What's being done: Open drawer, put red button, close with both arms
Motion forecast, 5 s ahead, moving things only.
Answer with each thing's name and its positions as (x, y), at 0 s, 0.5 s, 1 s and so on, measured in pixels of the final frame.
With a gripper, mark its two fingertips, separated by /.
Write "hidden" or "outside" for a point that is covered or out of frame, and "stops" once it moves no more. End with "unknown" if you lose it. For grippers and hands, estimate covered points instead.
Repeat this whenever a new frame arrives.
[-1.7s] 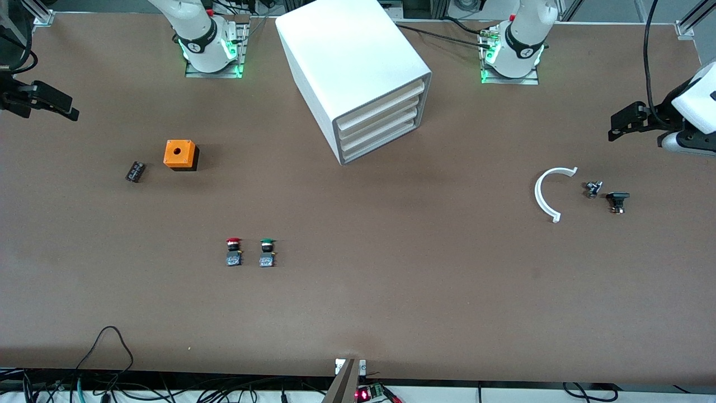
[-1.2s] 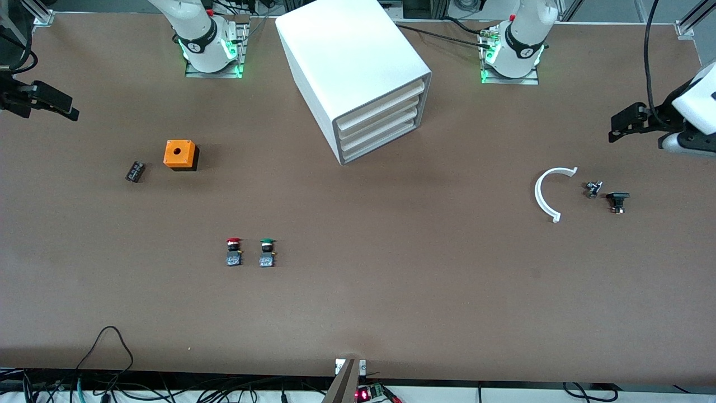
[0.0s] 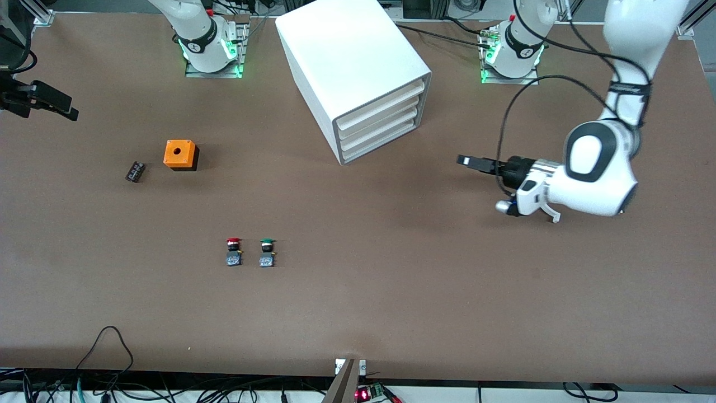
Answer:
white drawer: (361, 81) (361, 81) (361, 81) (368, 91) (376, 105) (396, 137) stops
robot's left gripper: (457, 159)/(474, 162) (407, 137)/(423, 143) (388, 118)/(404, 124) (377, 114)/(387, 118) (391, 132)/(395, 133) (420, 167)/(425, 168) (448, 182)/(467, 189) (542, 199)/(567, 207) (616, 165)/(659, 166) (618, 156)/(662, 153) (620, 146)/(668, 143)
robot's right gripper: (30, 114)/(75, 117) (30, 114)/(74, 117) (36, 122)/(79, 126) (43, 133)/(86, 136) (66, 158)/(108, 158) (101, 189)/(140, 187) (155, 223)/(189, 222) (183, 234)/(215, 233) (209, 244)/(239, 242) (218, 246)/(247, 244) (225, 247)/(243, 246)

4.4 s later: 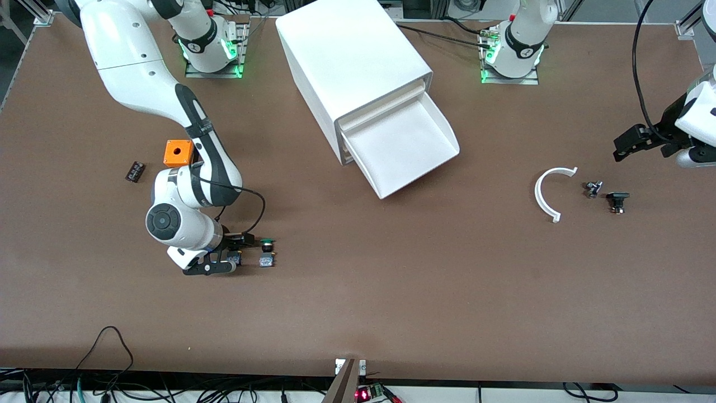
red push button: (234, 252) (234, 252) (234, 252) (233, 255) (232, 263) (274, 236) (325, 202) (377, 167) (393, 153) stops
robot's right gripper: (218, 245)/(247, 244) (223, 246)/(243, 245) (230, 247)/(241, 246) (230, 248)/(240, 247) (223, 258)/(234, 255) (253, 243)/(265, 235) (311, 214)/(320, 202) (367, 176)/(370, 163) (386, 164)/(383, 154) stops

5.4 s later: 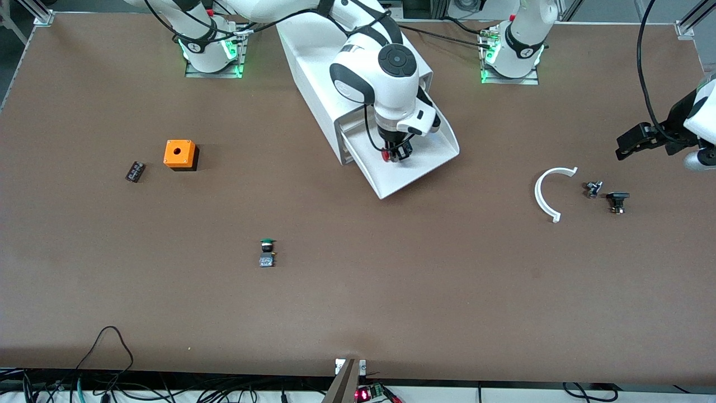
white drawer: (397, 139) (397, 139) (397, 139) (397, 139) (396, 138) (379, 110) (366, 88) (361, 81) stops
red push button: (396, 152) (397, 150) (397, 150) (397, 150) (397, 150) (381, 126) hidden hidden hidden hidden hidden
robot's left gripper: (619, 156)/(665, 151) (603, 173)/(647, 168) (533, 201)/(568, 191) (466, 211)/(492, 197) (423, 189)/(448, 177) (395, 154)/(424, 148) (383, 133)/(412, 129) (392, 139)/(421, 133) (467, 180)/(500, 170) (559, 169)/(600, 165) (618, 157)/(658, 156)
robot's right gripper: (394, 160)/(388, 149) (403, 166)/(395, 138) (337, 202)/(352, 169) (249, 218)/(287, 202) (166, 204)/(208, 210) (57, 180)/(104, 186) (49, 159)/(94, 161) (63, 142)/(105, 143) (52, 139)/(95, 141) (43, 137)/(87, 139) (47, 131)/(90, 134)

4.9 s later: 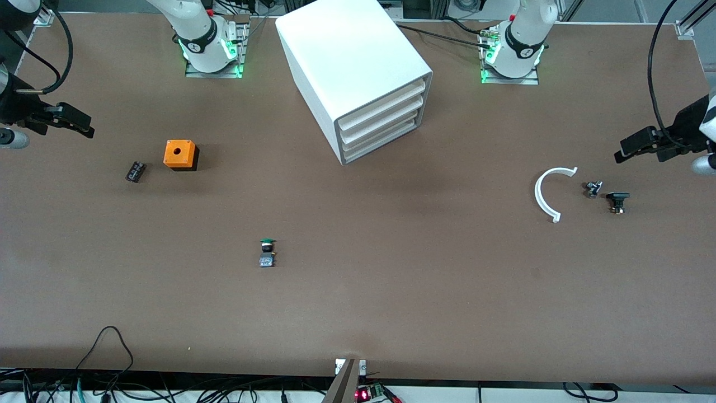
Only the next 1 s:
robot's left gripper: (617, 159)/(656, 159) (630, 136)/(674, 136) (634, 121)/(680, 122)

